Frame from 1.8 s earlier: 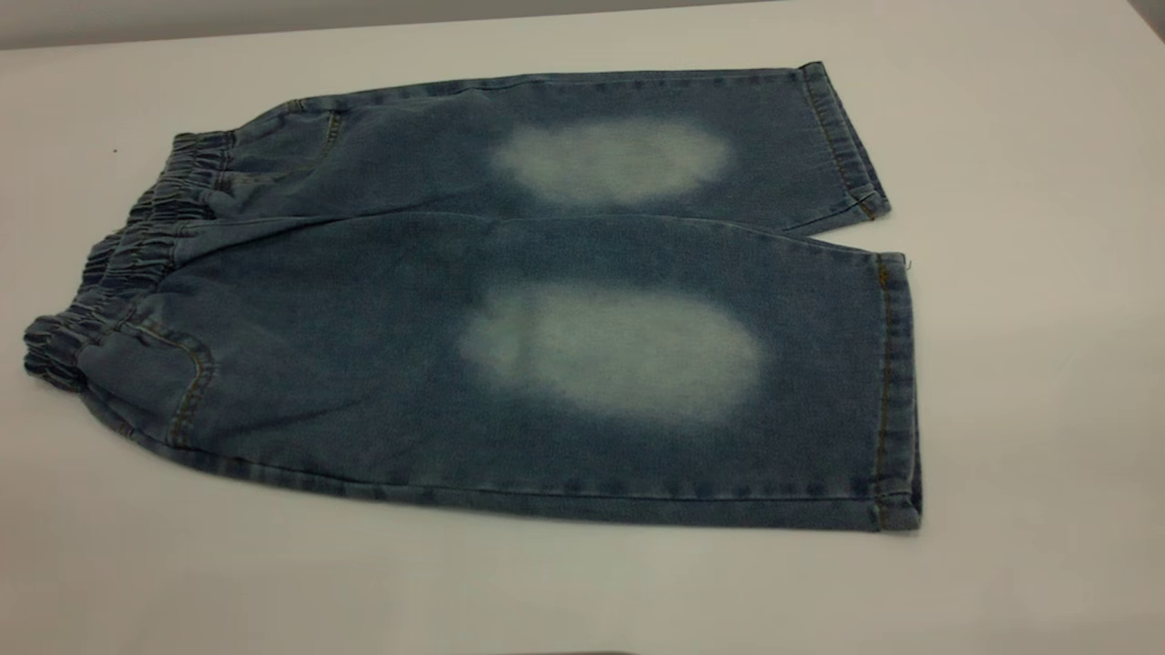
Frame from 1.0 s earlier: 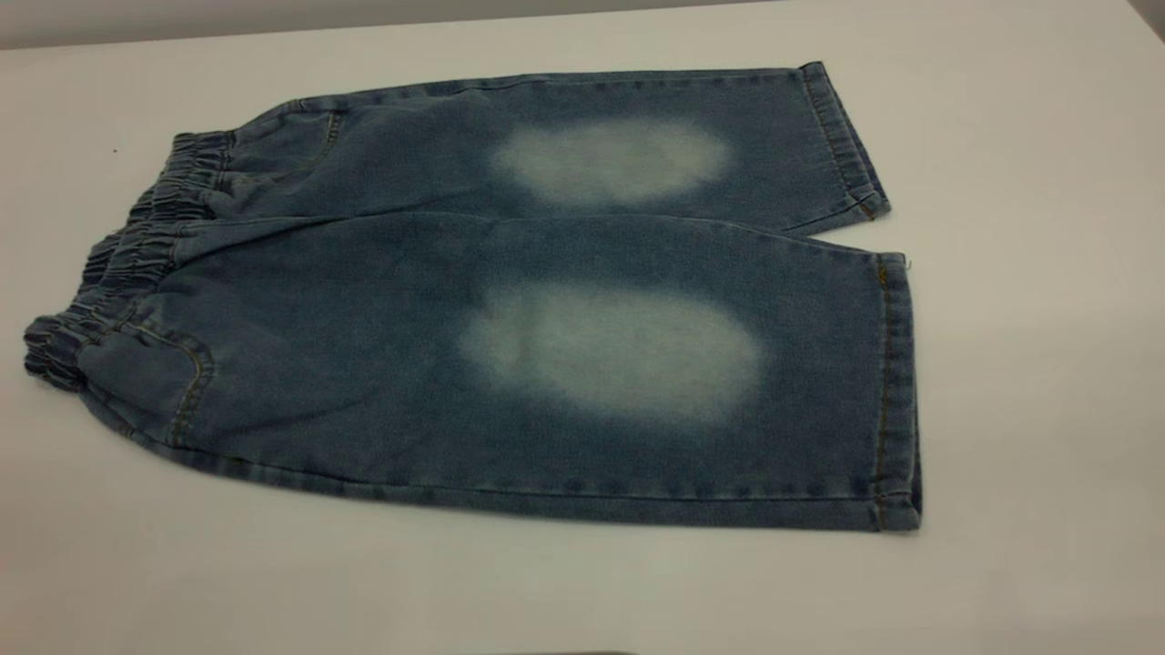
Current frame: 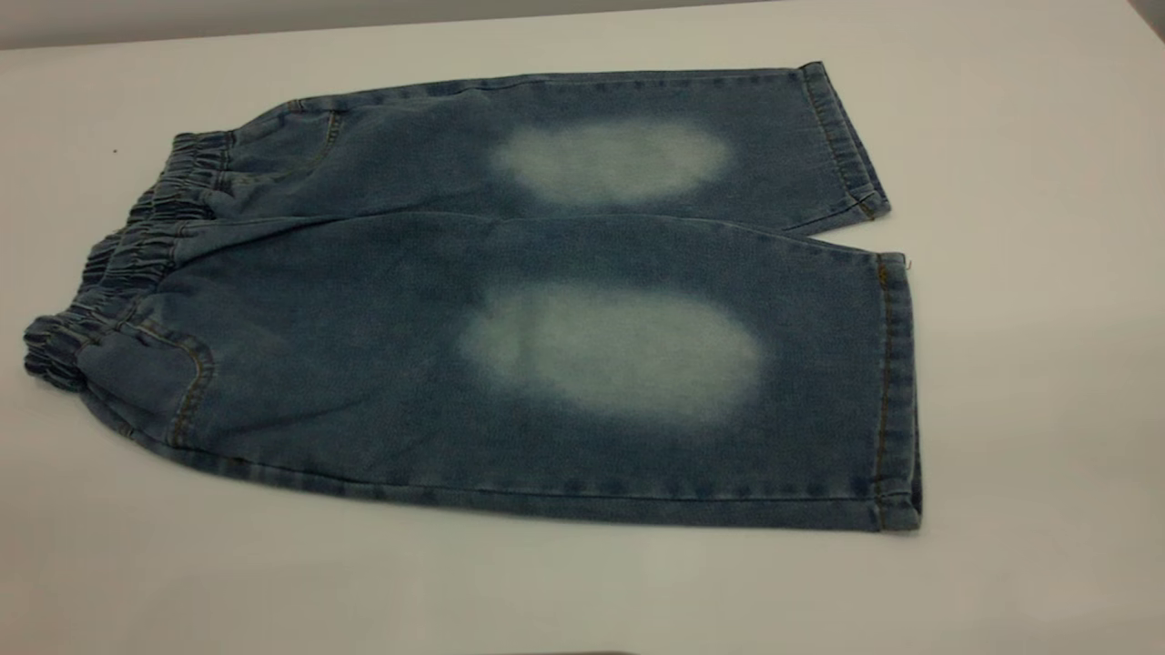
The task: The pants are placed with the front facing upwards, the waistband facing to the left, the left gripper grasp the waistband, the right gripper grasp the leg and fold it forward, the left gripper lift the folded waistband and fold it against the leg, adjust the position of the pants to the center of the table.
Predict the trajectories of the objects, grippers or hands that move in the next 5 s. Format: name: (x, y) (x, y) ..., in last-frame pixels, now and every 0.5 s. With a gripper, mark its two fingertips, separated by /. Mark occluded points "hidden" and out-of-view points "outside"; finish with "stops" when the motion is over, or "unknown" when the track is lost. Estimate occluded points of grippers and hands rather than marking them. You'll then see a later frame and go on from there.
left gripper: outside outside outside outside (40, 286)/(0, 309) (79, 317)/(28, 342) (118, 347)/(55, 374) (101, 322)/(72, 332) (102, 279)/(87, 284) (106, 271)/(91, 277) (101, 289)/(86, 294)
right gripper: outside outside outside outside (903, 193)/(1034, 202) (904, 195)/(1034, 204) (905, 198)/(1034, 207) (906, 383)/(1037, 402) (838, 502)/(957, 537) (813, 478)/(883, 506) (822, 439)/(848, 452)

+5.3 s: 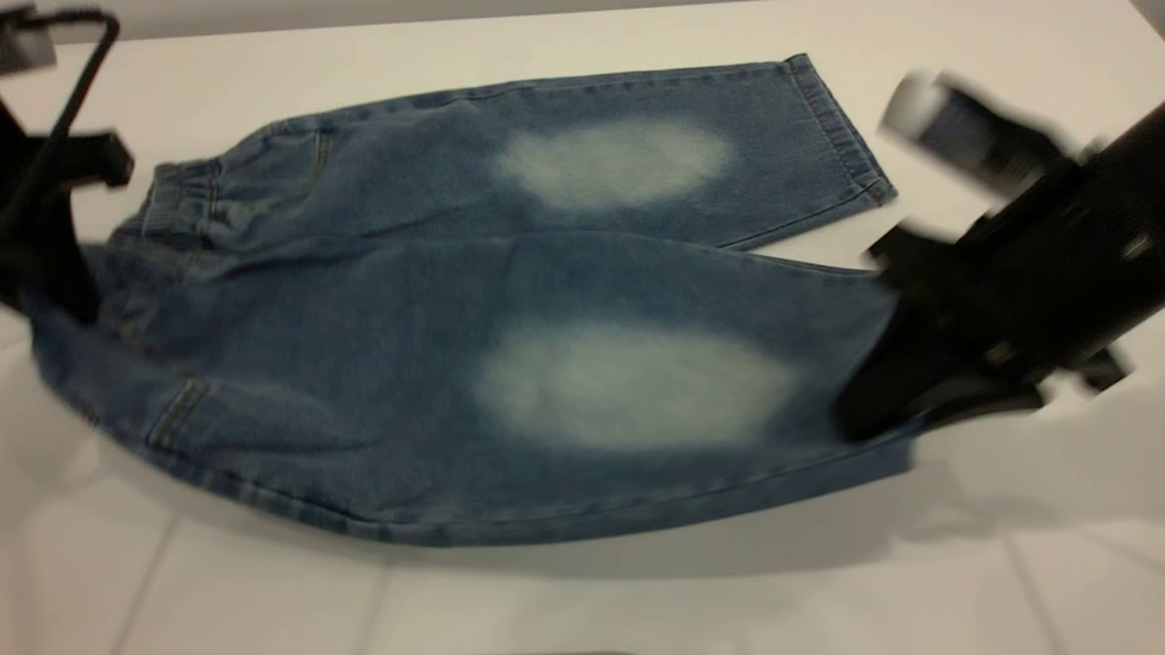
blue denim pants: (497, 302) (485, 283) (490, 240) (487, 203) (471, 180) (466, 184) (462, 175) (459, 166) stops
left gripper: (91, 322)/(76, 326) (21, 280)/(6, 285) (125, 199)/(114, 211) (181, 165)/(172, 181) (173, 146)/(164, 164) (161, 139)/(152, 155) (160, 89)/(124, 142) (194, 118)/(163, 185) (212, 111)/(152, 166) outside (106, 207)/(36, 287)
right gripper: (845, 433)/(863, 438) (860, 246)/(877, 251) (760, 120)/(777, 124) (719, 66)/(734, 74) (753, 38)/(766, 47) (761, 24)/(773, 33) (783, 36)/(792, 40) (783, 42)/(793, 46) (753, 54)/(763, 60) (718, 32)/(753, 81) (661, 48)/(703, 107)

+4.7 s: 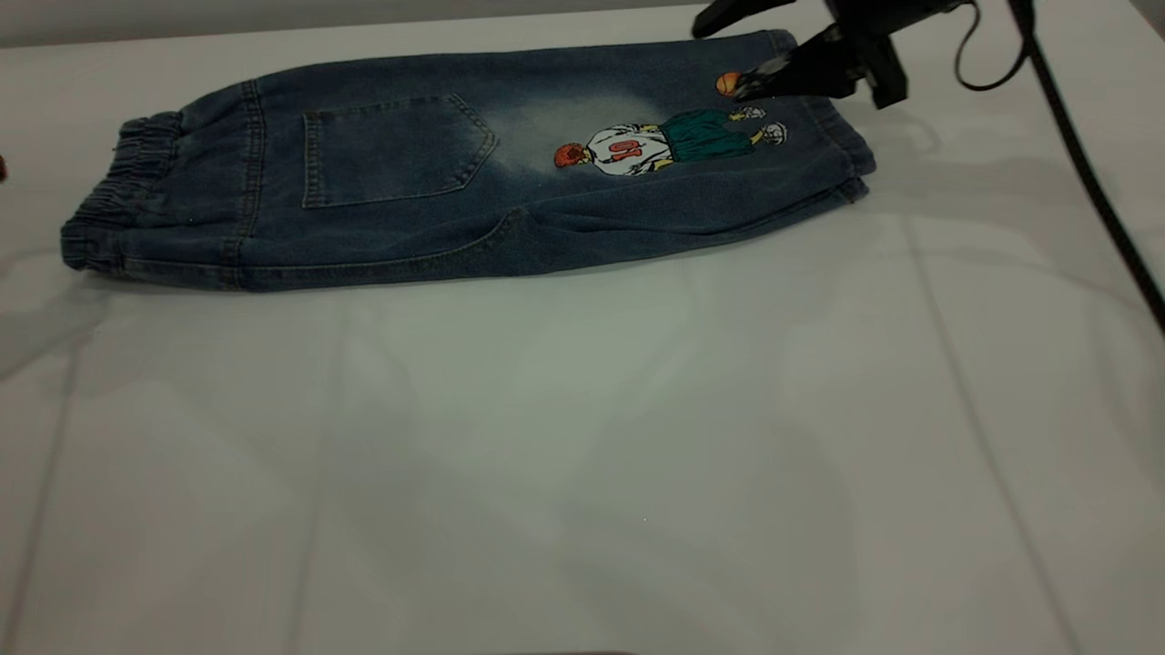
blue denim pants: (462, 164) (462, 164) (462, 164) (463, 164) (485, 157) (523, 141) (546, 127) (583, 138) (603, 143) (626, 152) (649, 160)
left gripper: outside (106, 207)/(36, 287) (142, 207)/(84, 282) (165, 216)/(124, 264) (190, 163)/(167, 181) (256, 48)/(240, 56) outside outside outside outside (686, 49)/(672, 56)
right gripper: (694, 33)/(732, 95) (636, 61)/(681, 117) (635, 64)/(682, 121) (624, 67)/(674, 121) (544, 83)/(600, 127) (446, 146)/(511, 171) (502, 178)/(561, 193) (564, 180)/(628, 189) outside outside outside

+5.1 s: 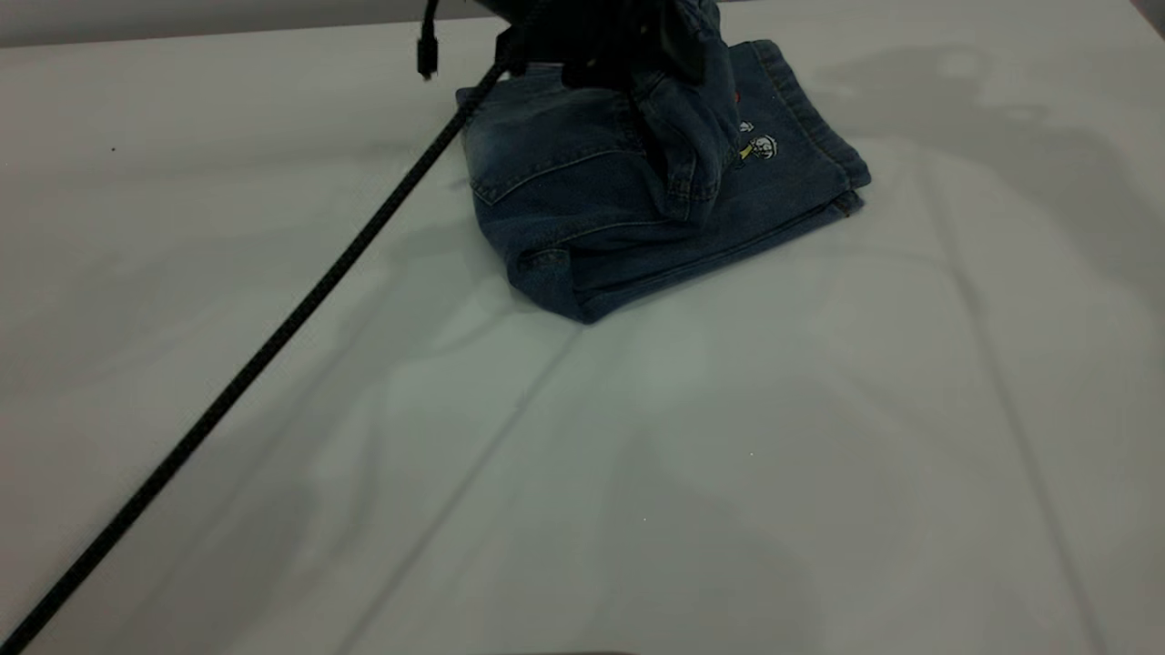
blue denim pants: (652, 160) (673, 164) (673, 164) (676, 166) (686, 180) (687, 194) stops
right gripper: outside outside outside (692, 187)/(780, 151) (689, 211)/(794, 191) (676, 236)/(785, 233) (666, 207)/(779, 198) outside outside outside outside

